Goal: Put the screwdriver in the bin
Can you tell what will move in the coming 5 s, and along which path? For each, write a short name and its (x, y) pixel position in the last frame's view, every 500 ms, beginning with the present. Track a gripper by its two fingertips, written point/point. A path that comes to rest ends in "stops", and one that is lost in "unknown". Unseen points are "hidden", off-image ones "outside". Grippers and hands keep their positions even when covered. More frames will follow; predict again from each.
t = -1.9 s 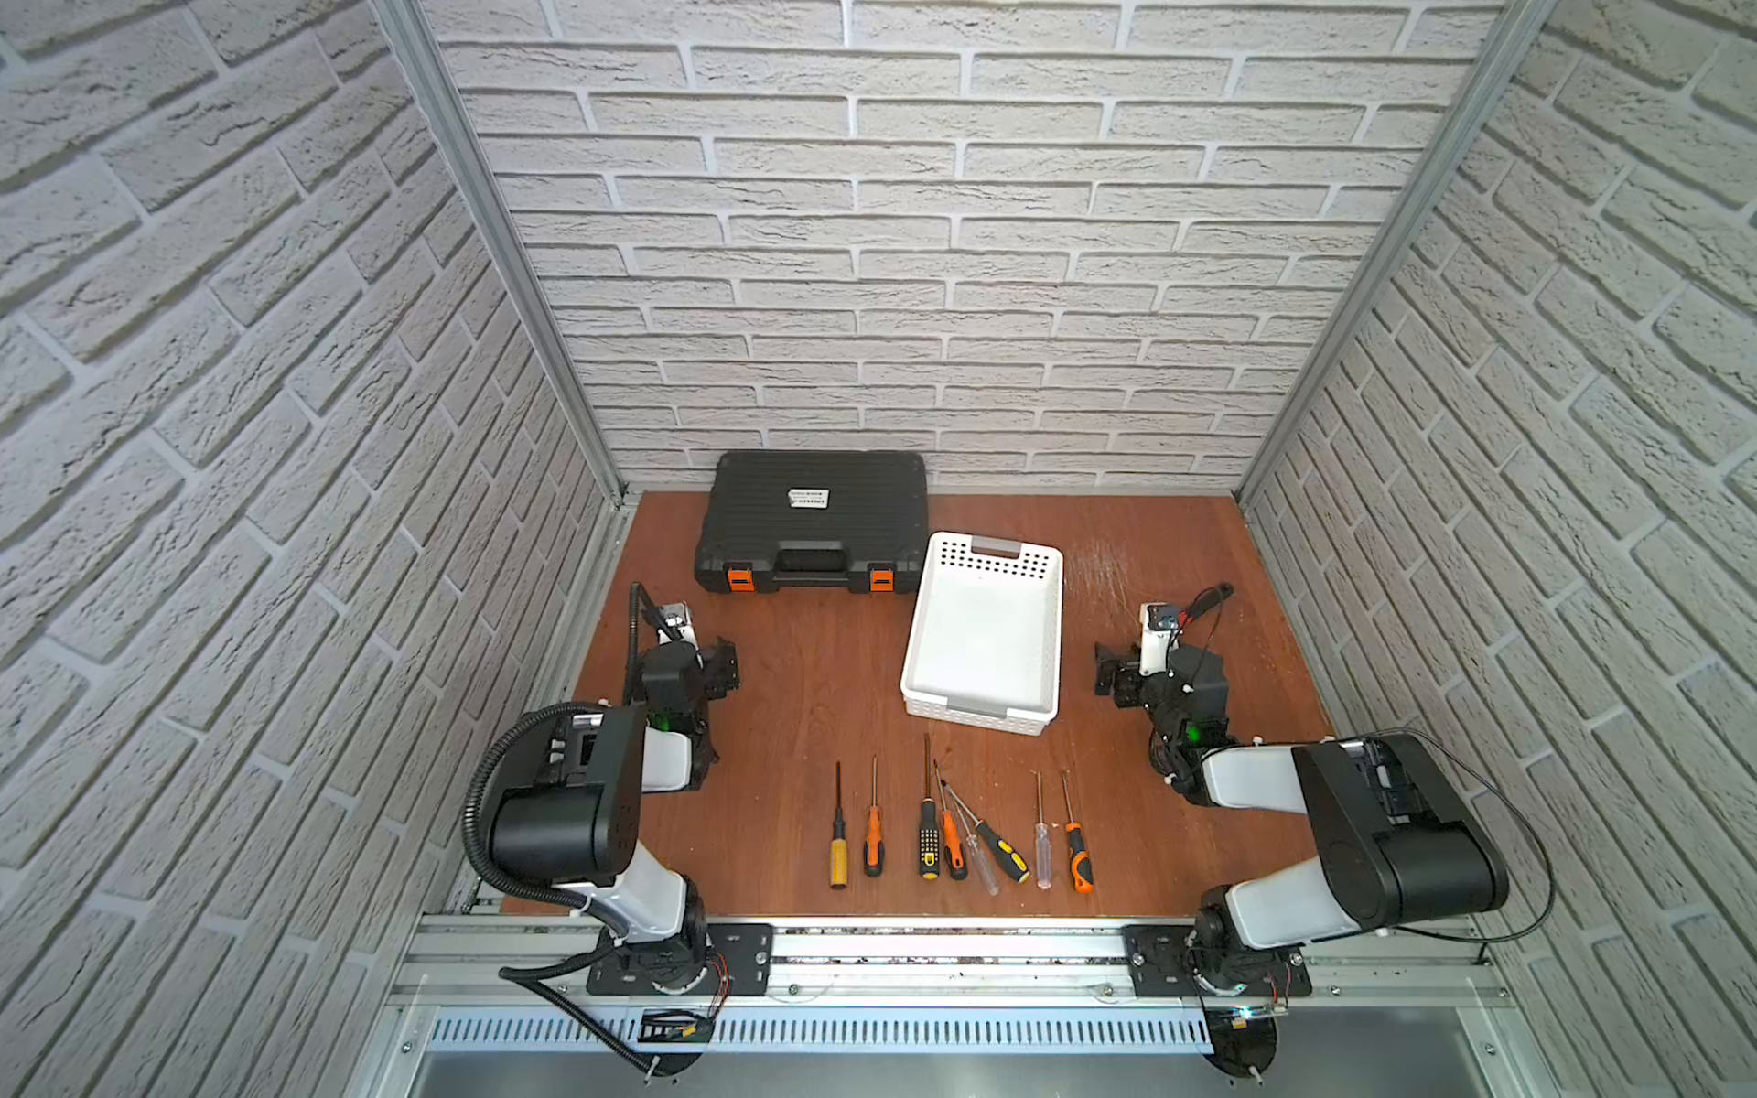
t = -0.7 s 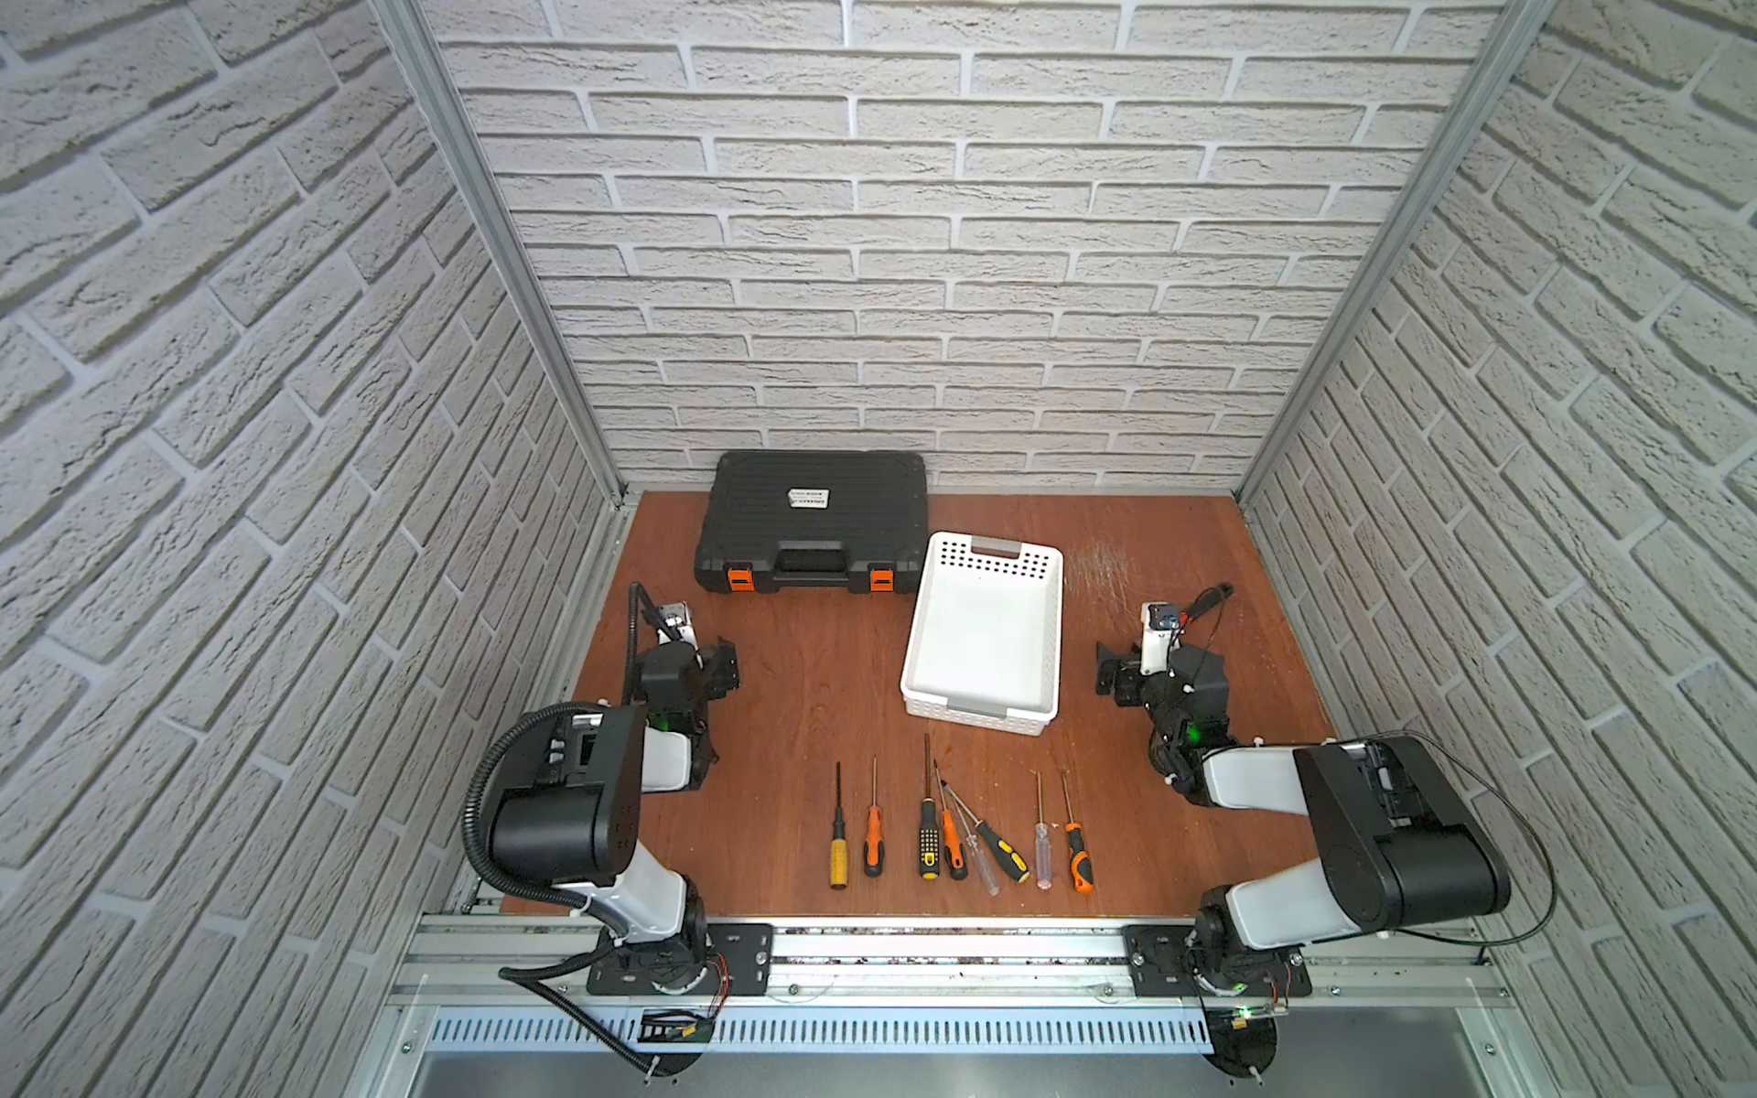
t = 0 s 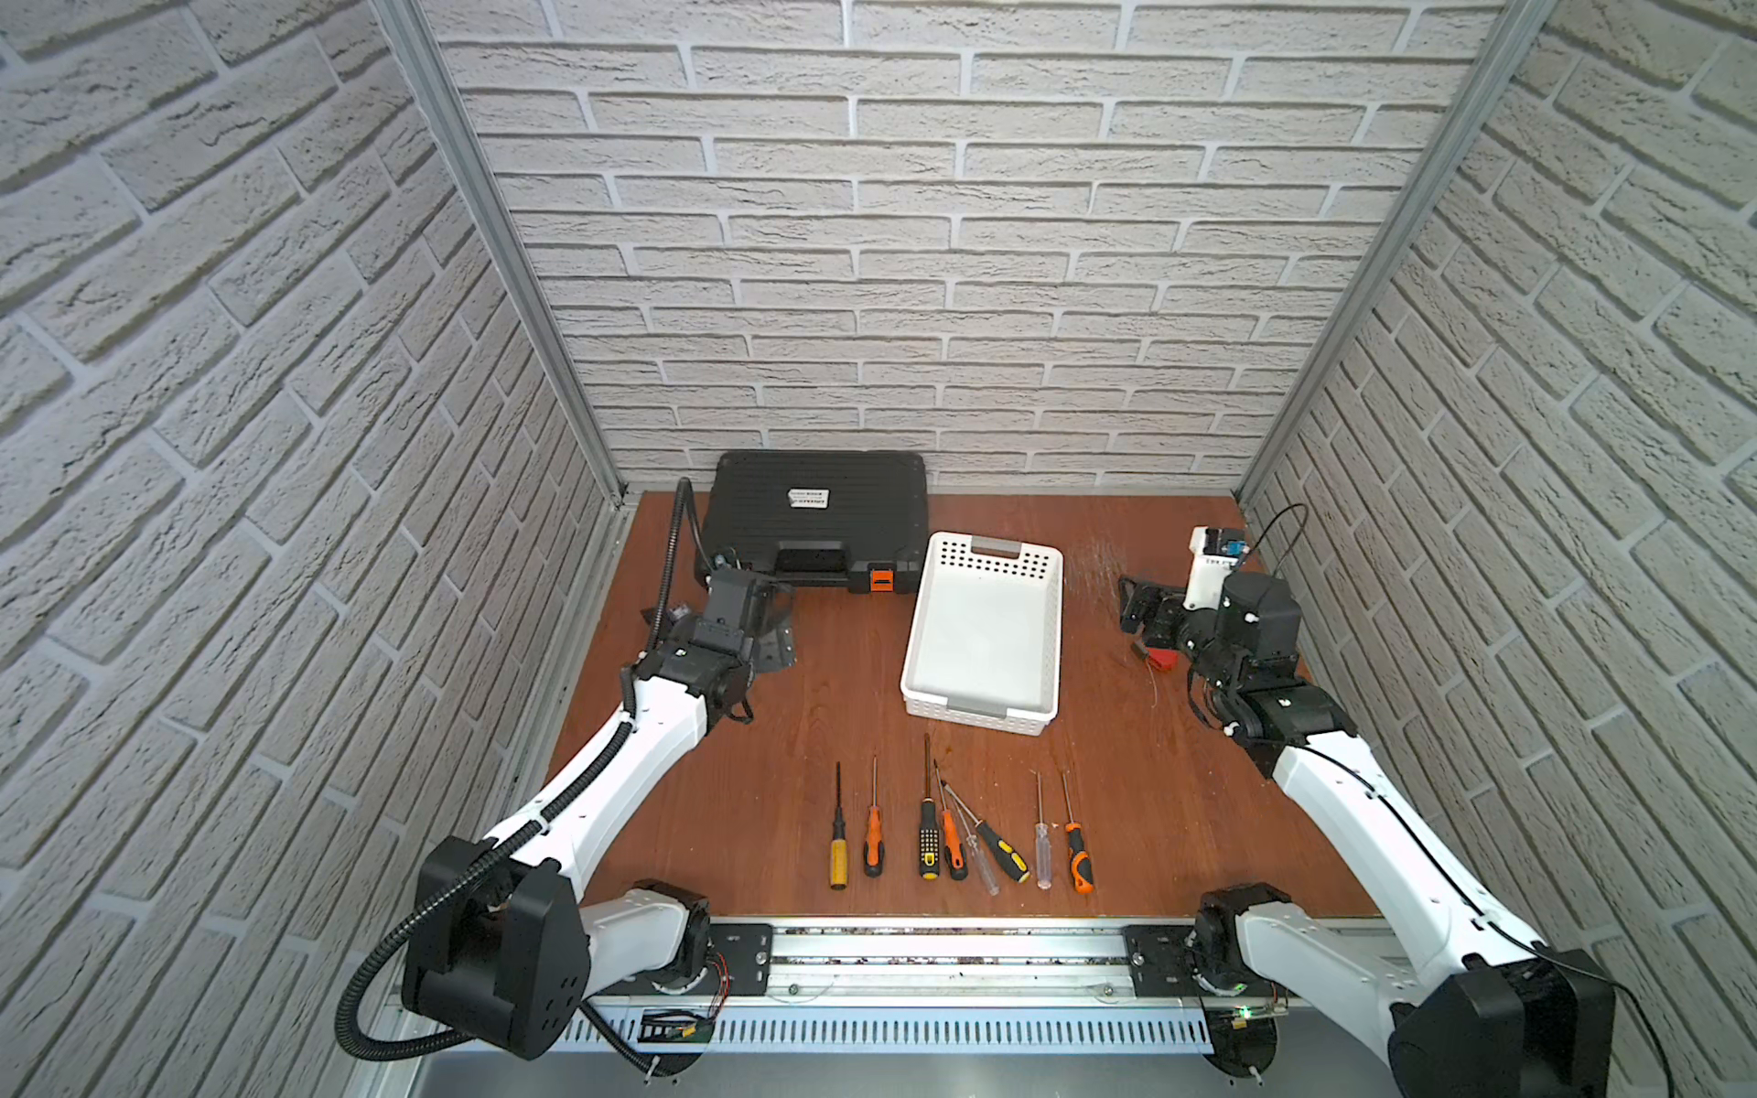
yellow-handled screwdriver: (837, 834) (837, 834) (837, 834) (836, 834) (839, 815) (893, 730) (947, 645) (963, 639) (972, 648) stops
left gripper: (752, 662)/(791, 659) (821, 826)/(859, 826) (821, 849)/(862, 849) (823, 853)/(850, 853) (828, 833)/(847, 833) (882, 743)/(900, 744) (936, 652)/(953, 655) (945, 642)/(966, 644) (941, 646)/(969, 646) (925, 641)/(955, 642) (882, 651)/(909, 652)
right gripper: (1123, 618)/(1156, 623) (1062, 659)/(1095, 667) (1055, 664)/(1088, 672) (1051, 666)/(1084, 674) (1050, 670)/(1083, 678) (1059, 692)/(1092, 701) (1069, 715)/(1102, 723) (1067, 760)/(1100, 768) (1064, 807)/(1097, 813) (1065, 844)/(1098, 848) (1065, 859)/(1098, 860)

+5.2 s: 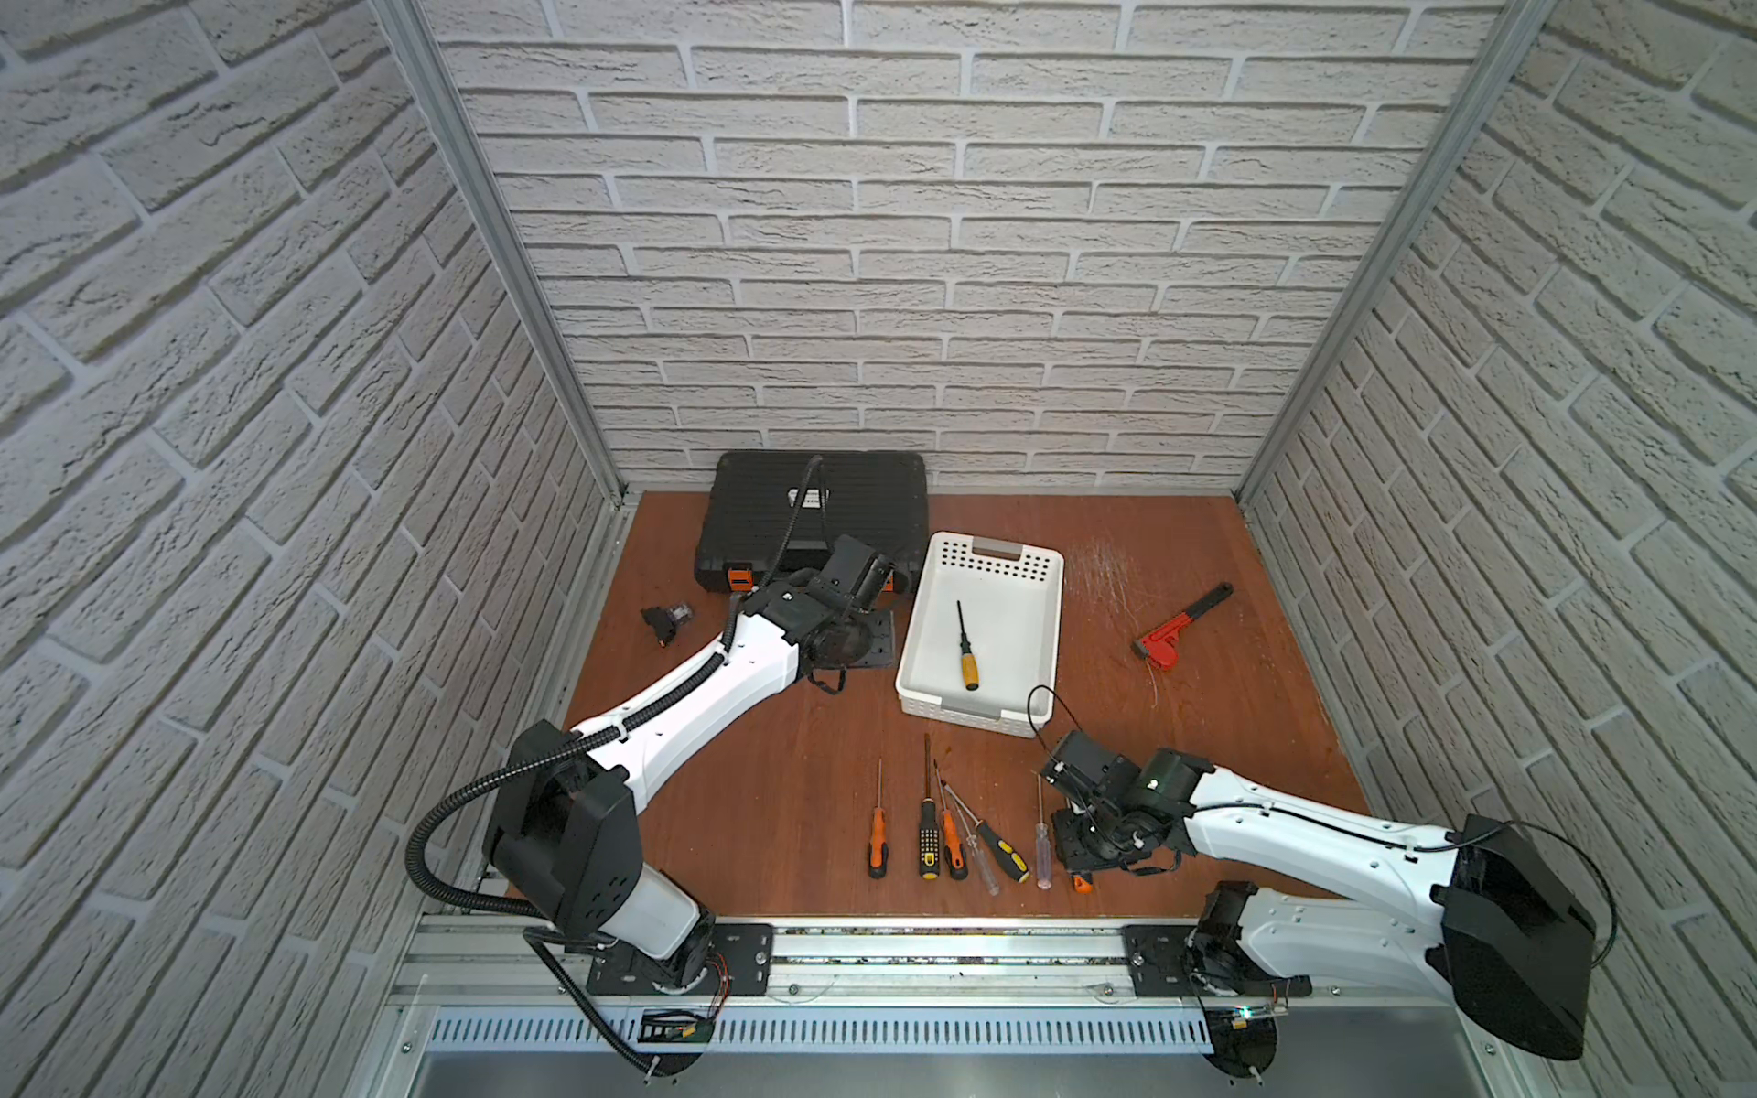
thick orange and black screwdriver: (1073, 843) (1076, 843) (1115, 834) (1168, 826) (1192, 782) (1196, 744) (1190, 724) (1184, 714) (1186, 714) (1187, 733) (1173, 777)
left gripper: (862, 662)/(889, 662) (846, 664)/(873, 664) (824, 671)/(852, 671) (805, 689)/(832, 686) (807, 690)/(835, 687) (808, 712)/(835, 709) (809, 717)/(837, 712) (807, 720)/(835, 714) stops
right gripper: (1062, 862)/(1095, 862) (1071, 867)/(1093, 865) (1086, 812)/(1105, 810) (1047, 696)/(1063, 697) (1128, 724)/(1144, 730) (1165, 700)/(1181, 708) (1188, 676)/(1205, 687) (1192, 661)/(1213, 675) (1186, 667)/(1211, 683) (1179, 694)/(1207, 711) (1168, 728)/(1198, 750)

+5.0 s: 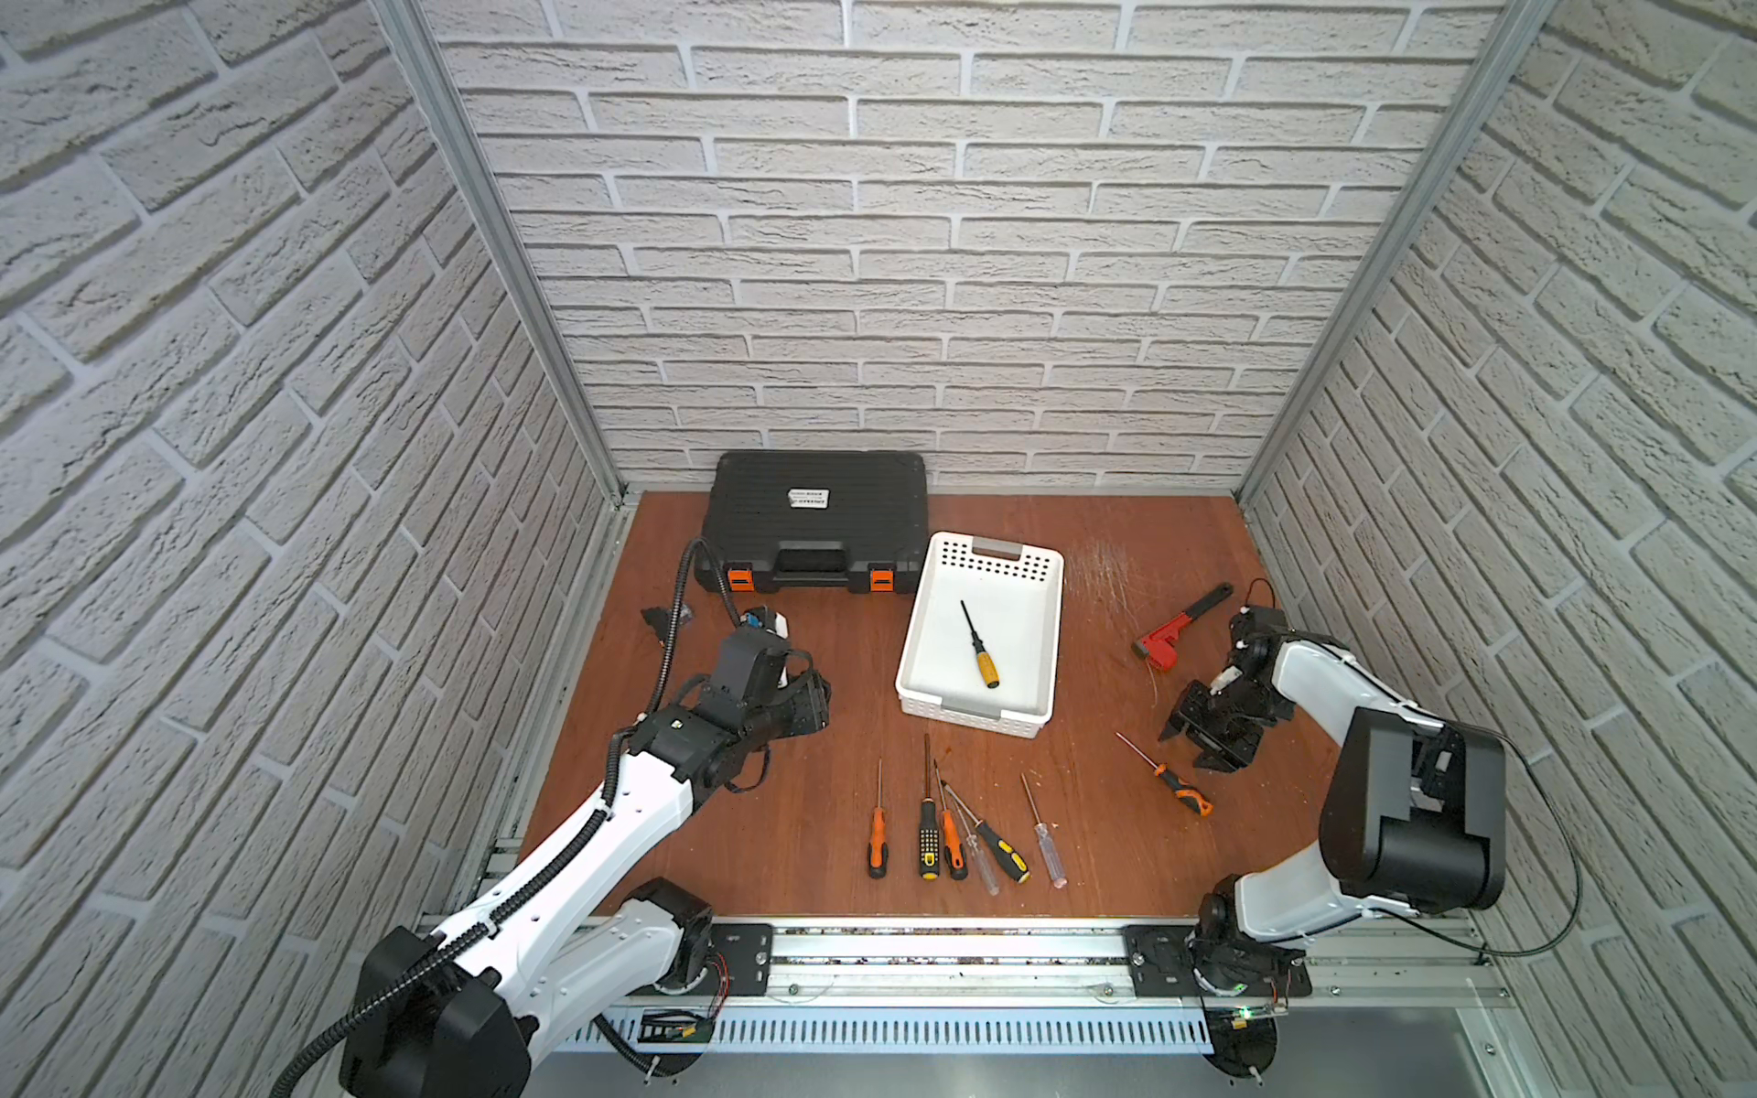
thick orange and black screwdriver: (1172, 780) (1132, 795) (1095, 806) (1080, 811) (1084, 810) (1069, 763) (1025, 653) (1007, 649) (995, 655) stops
left gripper: (799, 730)/(826, 725) (800, 729)/(828, 723) (802, 727)/(829, 721) (802, 725)/(829, 719) (802, 722)/(829, 717) (800, 719)/(828, 712) (797, 717)/(824, 709) (794, 719)/(821, 710) (790, 719)/(817, 711) (797, 733)/(825, 726) (820, 769)/(848, 765)
right gripper: (1167, 730)/(1197, 752) (1130, 747)/(1163, 760) (1088, 774)/(1121, 779) (1069, 811)/(1099, 813) (1074, 815)/(1096, 815) (1061, 766)/(1080, 766) (1016, 656)/(1036, 656) (999, 647)/(1018, 645) (987, 659)/(1008, 656) (985, 641)/(1013, 640) (987, 636)/(1015, 637)

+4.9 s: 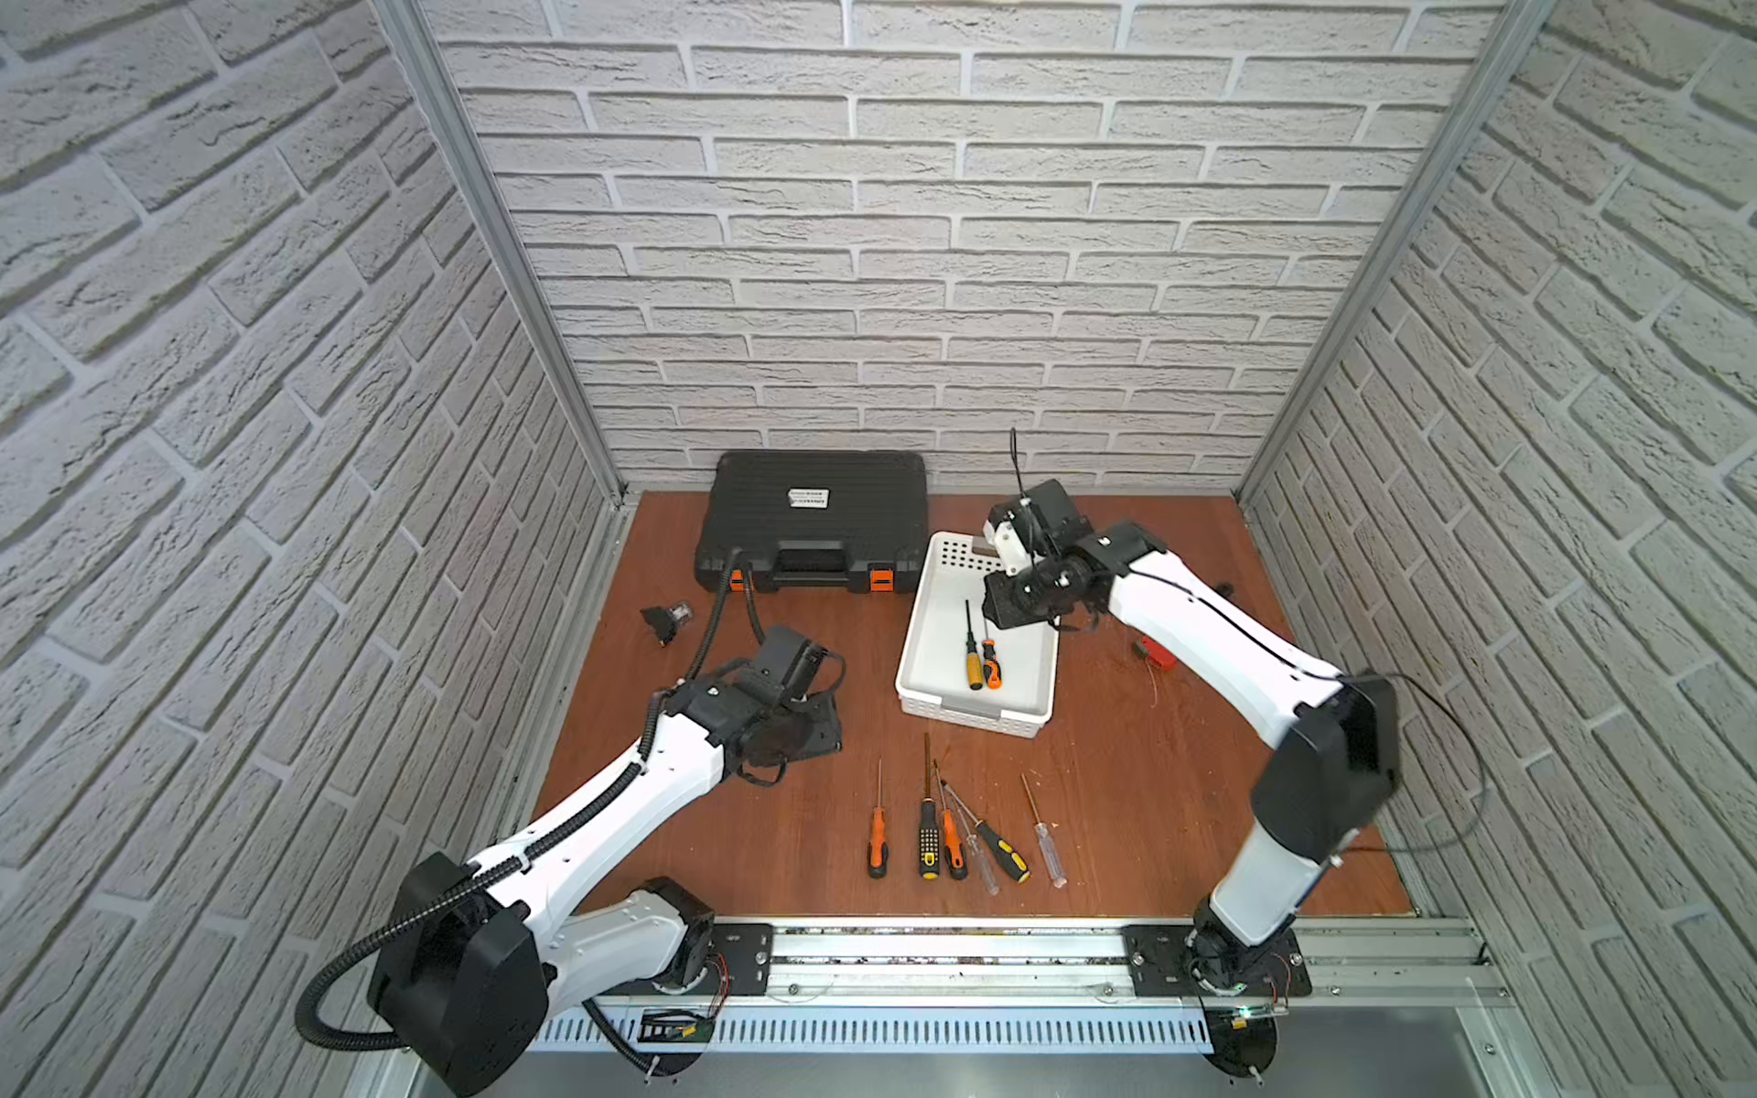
slim orange and black screwdriver: (876, 829) (876, 829) (876, 829) (876, 829) (873, 804) (889, 690) (953, 623) (953, 648) stops
left gripper: (810, 752)/(837, 747) (862, 837)/(892, 837) (865, 854)/(895, 854) (865, 851)/(888, 851) (860, 825)/(882, 825) (878, 709)/(897, 709) (942, 637)/(961, 640) (942, 659)/(961, 659) (942, 667)/(961, 667) (939, 667)/(969, 667) (939, 645)/(969, 645)
right gripper: (988, 618)/(1016, 618) (983, 708)/(1010, 716) (975, 700)/(1002, 711) (975, 700)/(1002, 711) (977, 699)/(1004, 710) (986, 695)/(1014, 706) (1024, 700)/(1051, 714) (1051, 741)/(1079, 758) (1049, 749)/(1076, 763) stops

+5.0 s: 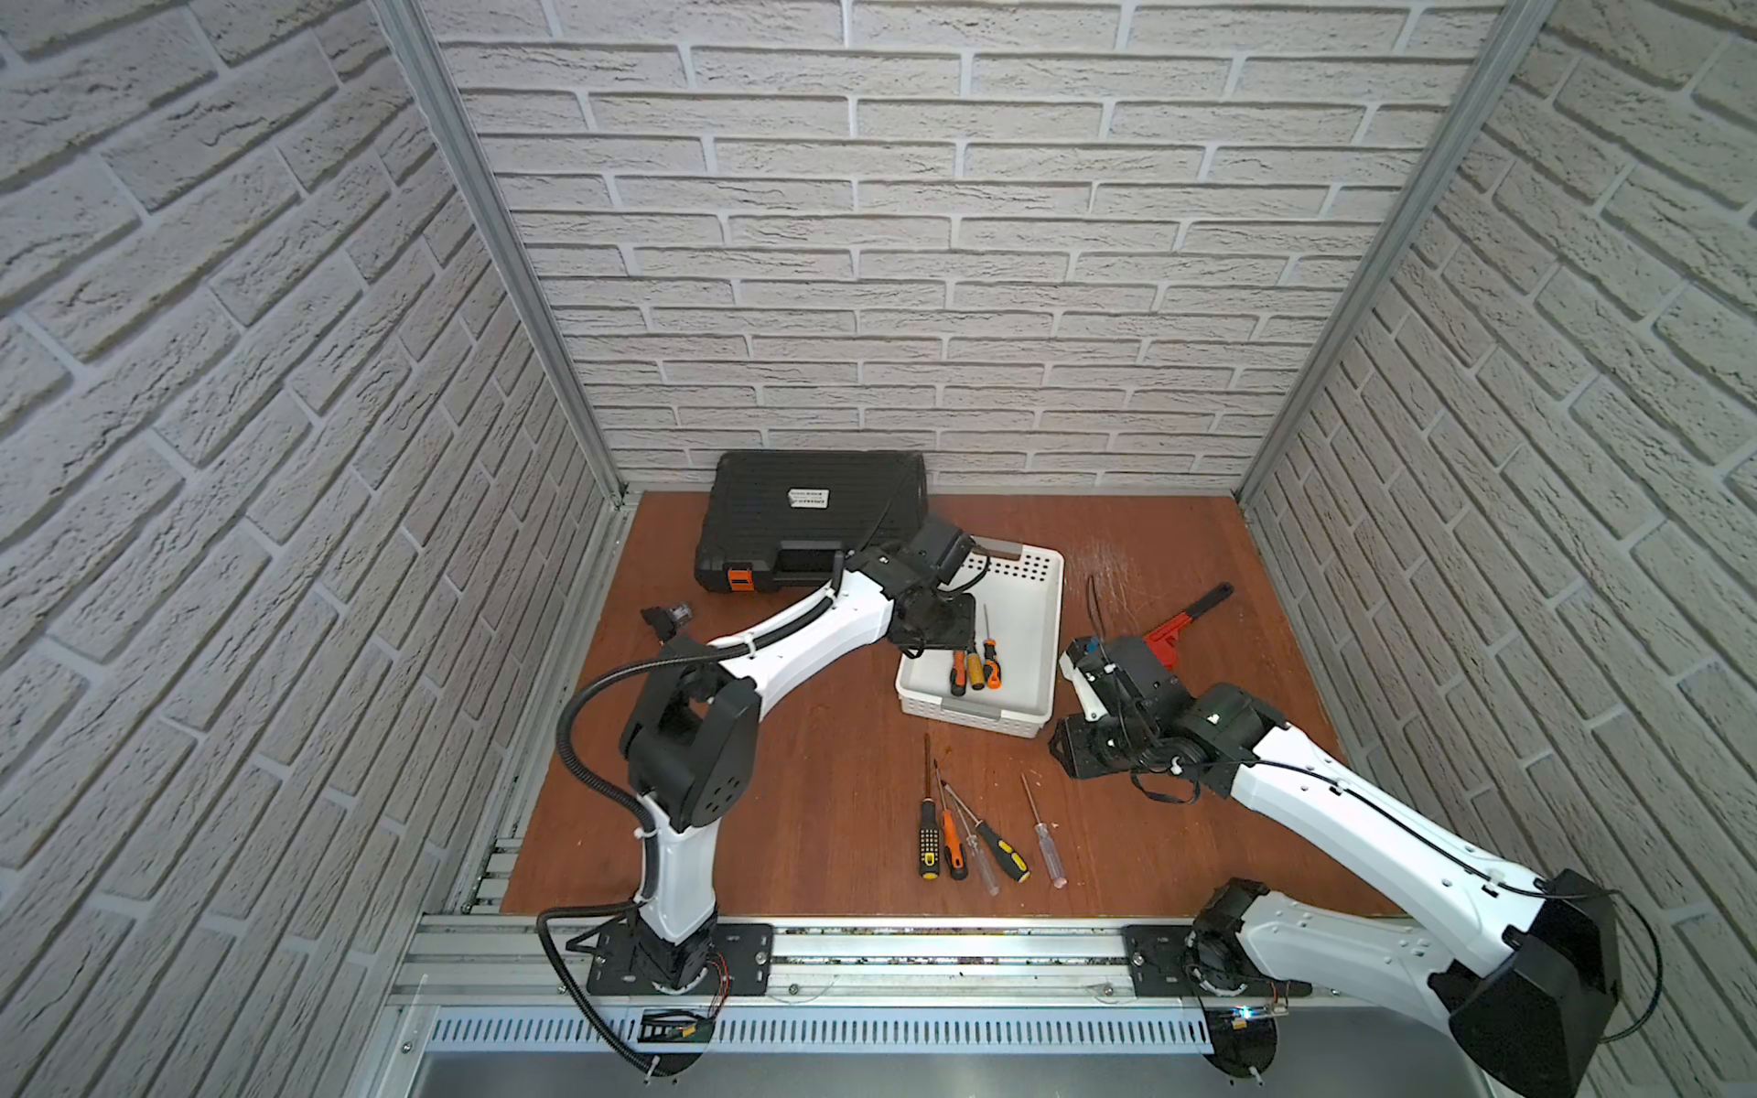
clear-handled screwdriver: (1046, 840) (1046, 840) (1046, 840) (1043, 840) (1062, 834) (1104, 777) (1024, 626) (1015, 647) (1007, 664) stops
left gripper: (939, 645)/(969, 645) (854, 681)/(881, 681) (829, 700)/(857, 697) (818, 697)/(846, 694) (813, 697)/(840, 694) (807, 700)/(835, 697) (802, 714)/(829, 708) (797, 723)/(825, 717) (793, 730)/(821, 725) (819, 747)/(847, 743) (876, 790)/(905, 790)
right gripper: (1057, 755)/(1084, 769) (1032, 826)/(1060, 837) (1029, 851)/(1062, 851) (1038, 851)/(1054, 848) (1057, 843)/(1073, 840) (1098, 782)/(1115, 785) (1019, 631)/(1035, 631) (1008, 651)/(1026, 651) stops

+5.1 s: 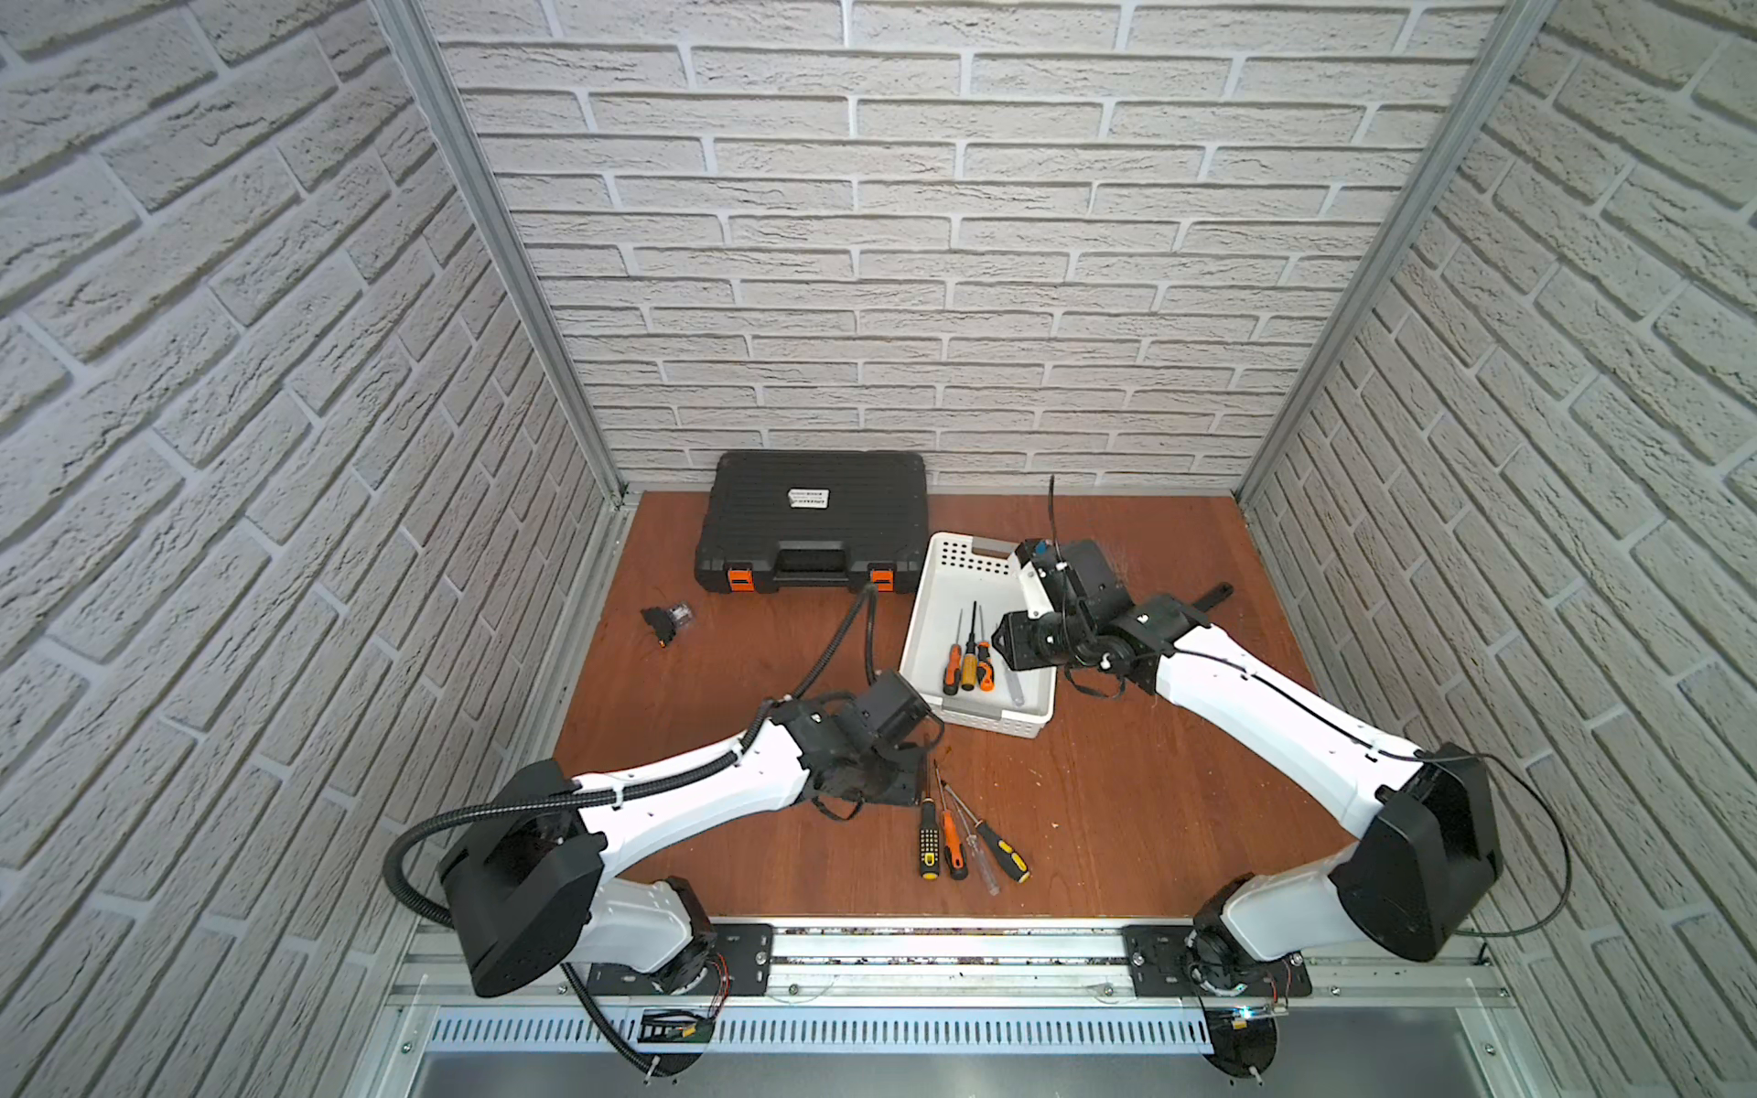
long black and yellow screwdriver: (928, 821) (928, 821) (925, 821) (906, 817) (904, 764) (933, 638) (949, 621) (948, 635) stops
left gripper: (887, 799)/(917, 799) (909, 837)/(942, 837) (909, 843)/(942, 845) (888, 843)/(910, 848) (885, 791)/(907, 796) (916, 660)/(936, 666) (933, 637)/(953, 642) (933, 648)/(954, 654) (931, 649)/(957, 654) (922, 641)/(950, 645) (914, 634)/(944, 637)
right gripper: (999, 656)/(1027, 662) (1002, 694)/(1029, 703) (1005, 705)/(1032, 714) (1004, 705)/(1031, 714) (1001, 699)/(1029, 708) (1000, 684)/(1027, 694) (1015, 697)/(1043, 710) (1013, 706)/(1040, 720) (1014, 710)/(1042, 724) (1020, 720)/(1047, 733) (1024, 727)/(1051, 741)

